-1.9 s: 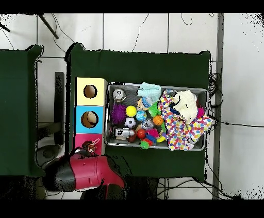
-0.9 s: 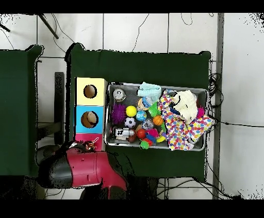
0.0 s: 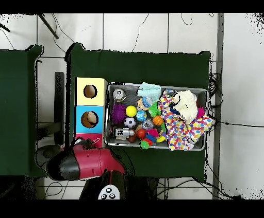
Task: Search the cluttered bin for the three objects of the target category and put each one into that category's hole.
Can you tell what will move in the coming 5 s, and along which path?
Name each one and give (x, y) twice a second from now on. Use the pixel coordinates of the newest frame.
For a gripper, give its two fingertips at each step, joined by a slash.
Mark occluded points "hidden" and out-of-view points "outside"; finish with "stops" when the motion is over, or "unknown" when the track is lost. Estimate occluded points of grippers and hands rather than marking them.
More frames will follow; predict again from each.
robot gripper: (85, 144)/(92, 148) (85, 144)/(92, 147) (85, 144)/(92, 147) (85, 144)/(92, 147) (86, 144)/(93, 148) (86, 146)/(93, 149) (85, 148)/(92, 151) (85, 149)/(92, 152) (82, 149)/(93, 154) (79, 148)/(95, 155) (80, 151)/(95, 158)

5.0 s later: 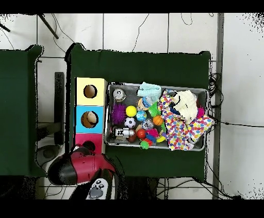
robot gripper: (80, 151)/(95, 158) (79, 151)/(94, 158) (76, 148)/(91, 155) (77, 142)/(92, 148) (93, 127)/(108, 132) (107, 124)/(122, 131) (106, 125)/(121, 131) (106, 124)/(120, 130) (106, 122)/(121, 127) stops

